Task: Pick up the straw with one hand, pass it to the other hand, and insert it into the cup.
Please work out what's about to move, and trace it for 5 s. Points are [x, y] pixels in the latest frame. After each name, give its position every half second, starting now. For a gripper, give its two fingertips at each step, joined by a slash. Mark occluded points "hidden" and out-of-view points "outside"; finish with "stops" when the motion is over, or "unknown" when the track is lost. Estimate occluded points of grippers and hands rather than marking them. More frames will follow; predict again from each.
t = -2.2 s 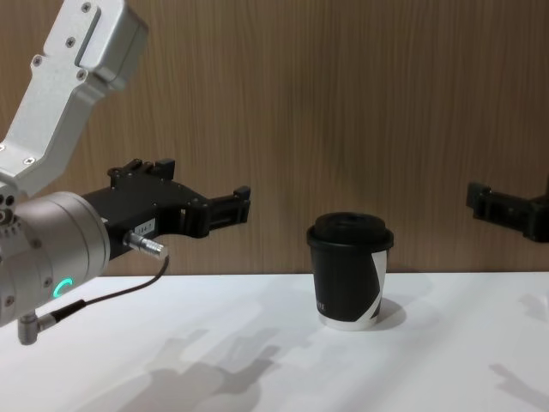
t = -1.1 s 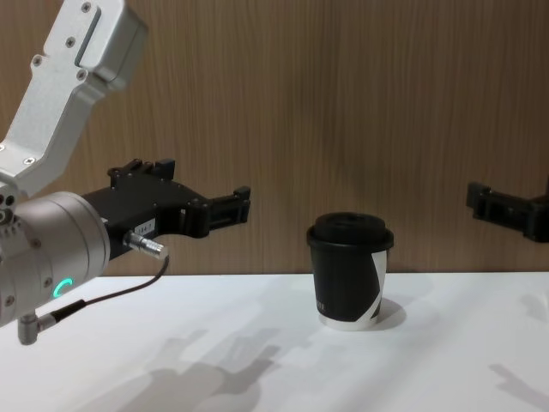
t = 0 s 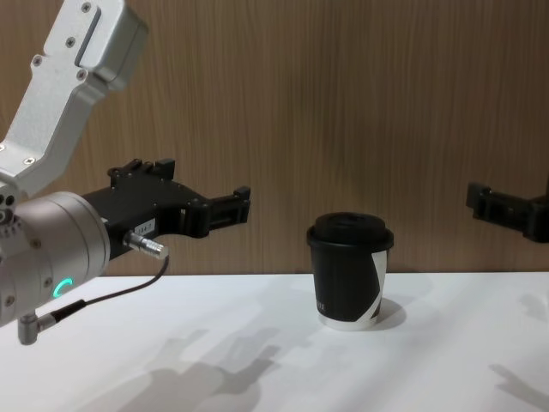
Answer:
right gripper: [473, 194]/[547, 173] [493, 227]/[547, 206] [513, 259]/[547, 239] [530, 291]/[547, 271] [539, 319]/[547, 298] [541, 337]/[547, 316] [538, 349]/[547, 328] [528, 357]/[547, 336] [530, 359]/[547, 337] [532, 361]/[547, 339] [534, 362]/[547, 341]

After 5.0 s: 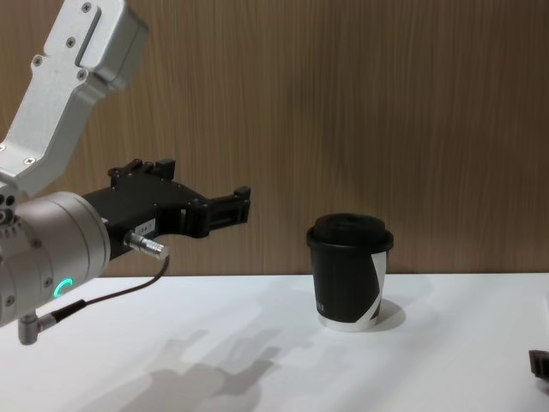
white straw: [547, 316] [547, 316] [547, 316] [547, 316] [547, 320] [536, 333] [532, 316] [529, 292] [522, 252] [509, 187] [495, 122]
right gripper: [534, 362]/[547, 341] [537, 362]/[547, 343] [541, 361]/[547, 346] [545, 361]/[547, 350] [547, 361]/[547, 354] outside outside outside outside outside outside

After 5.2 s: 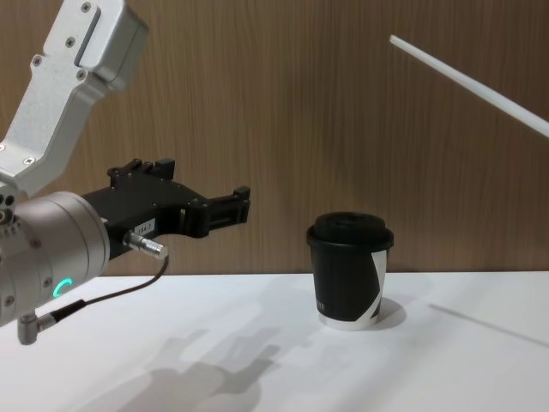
white straw: [490, 96] [475, 78] [460, 60] [454, 52] stops
left gripper: [169, 167]/[244, 195] [169, 167]/[244, 195] [169, 167]/[244, 195] [170, 165]/[245, 193] [180, 153]/[252, 171] [197, 132]/[262, 135] [213, 112]/[273, 99] [248, 63]/[288, 44] [288, 17]/[310, 0] [333, 0]/[352, 0] [346, 0]/[365, 0]

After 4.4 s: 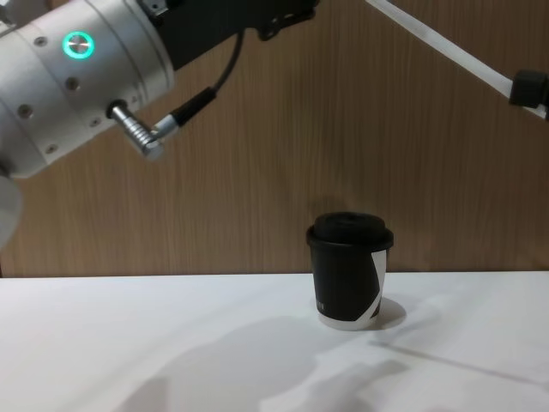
left gripper: [330, 0]/[348, 0] [346, 0]/[365, 0] [347, 0]/[365, 0] [337, 0]/[355, 0] [340, 7]/[359, 0] [350, 19]/[372, 0] [360, 17]/[377, 0] [369, 10]/[380, 0] [377, 4]/[383, 0] [380, 0]/[383, 0] [380, 0]/[383, 0]

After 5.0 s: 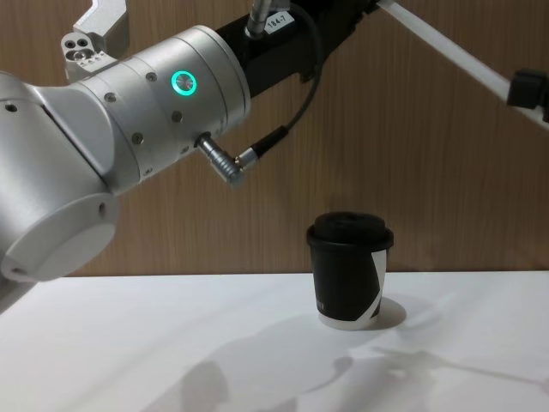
white straw: [452, 51] [449, 51] [438, 53] [426, 54] [404, 55] [372, 60] [350, 73] [346, 88] [351, 97] [354, 106] [359, 110]
left gripper: [380, 0]/[383, 0] [380, 0]/[383, 0] [378, 0]/[382, 0] [378, 0]/[383, 0] [375, 0]/[382, 0] [363, 0]/[370, 0] [352, 12]/[359, 13] [350, 29]/[357, 31] [356, 42]/[363, 44] [358, 54]/[365, 57] [363, 64]/[369, 66]
right gripper: [513, 93]/[519, 82] [500, 101]/[518, 74] [497, 109]/[523, 68] [495, 113]/[526, 65] stops

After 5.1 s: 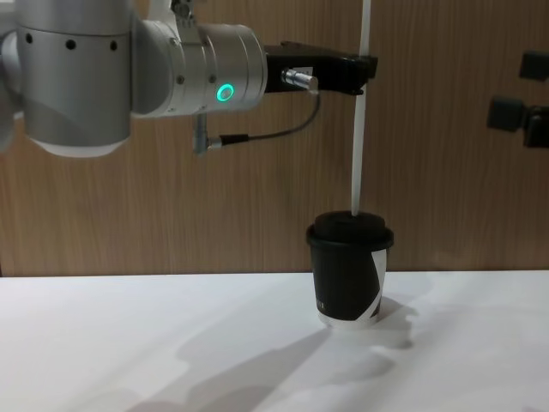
white straw: [360, 111] [367, 117] [373, 123] [369, 152] [365, 182] [362, 206] stops
left gripper: [364, 65]/[371, 68] [371, 73]/[378, 76] [377, 80]/[384, 82] [364, 90]/[385, 96] [350, 100]/[386, 110] [336, 107]/[385, 121] [320, 101]/[382, 119] [312, 83]/[380, 103] [313, 56]/[383, 76] [314, 38]/[387, 55] [314, 30]/[388, 47]
right gripper: [495, 113]/[526, 65] [495, 113]/[526, 65] [495, 113]/[526, 65] [495, 113]/[526, 65] [495, 113]/[526, 65] [494, 104]/[527, 59] [492, 57]/[530, 27] outside outside outside outside

